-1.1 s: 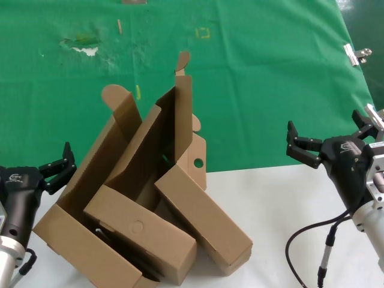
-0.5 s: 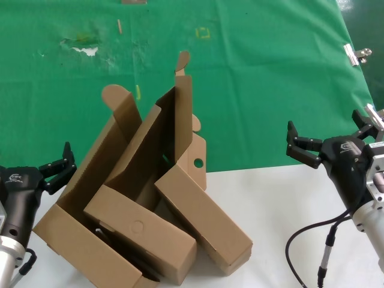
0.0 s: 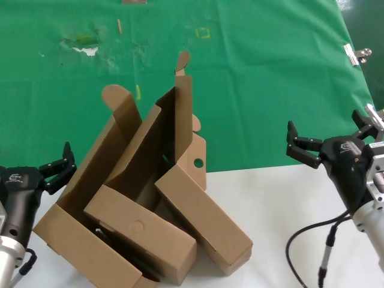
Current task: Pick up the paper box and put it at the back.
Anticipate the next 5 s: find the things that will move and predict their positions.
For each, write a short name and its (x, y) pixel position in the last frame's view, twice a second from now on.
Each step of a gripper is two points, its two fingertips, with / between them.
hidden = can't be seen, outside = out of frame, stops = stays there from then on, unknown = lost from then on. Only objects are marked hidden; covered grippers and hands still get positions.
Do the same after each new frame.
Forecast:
brown cardboard box with round holes: (197, 175) (197, 175) (197, 175) (197, 175) (197, 176) (207, 171) (259, 140) (311, 109) (295, 105) (279, 101) (263, 97)
robot's left gripper: outside/(65, 146) outside/(62, 144) (7, 143)/(57, 142) (23, 138)/(44, 138) (31, 137)/(37, 137) stops
robot's right gripper: (297, 118)/(362, 107) (304, 109)/(378, 72) (276, 253)/(292, 186) outside/(268, 237) outside/(247, 245) (237, 279)/(240, 253) (240, 250)/(242, 242) (281, 188)/(282, 184) (248, 190)/(248, 186) (271, 166)/(271, 163) (268, 157)/(268, 153)

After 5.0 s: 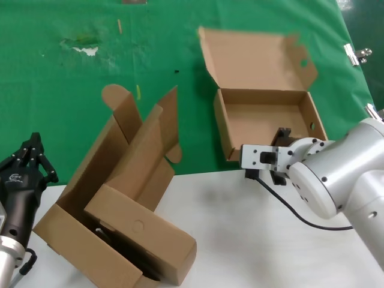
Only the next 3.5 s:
robot's left gripper: (32, 137)/(36, 137) (32, 137)/(36, 137) (32, 137)/(36, 137) (30, 137)/(37, 137) (20, 139)/(46, 138) (19, 139)/(48, 139) (5, 144)/(59, 142) outside/(63, 145)
robot's right gripper: (268, 157)/(268, 153) (254, 154)/(256, 141) (265, 91)/(284, 52) (241, 102)/(273, 44) (215, 113)/(256, 52) (214, 110)/(265, 58) (238, 107)/(298, 72) (277, 118)/(340, 102)

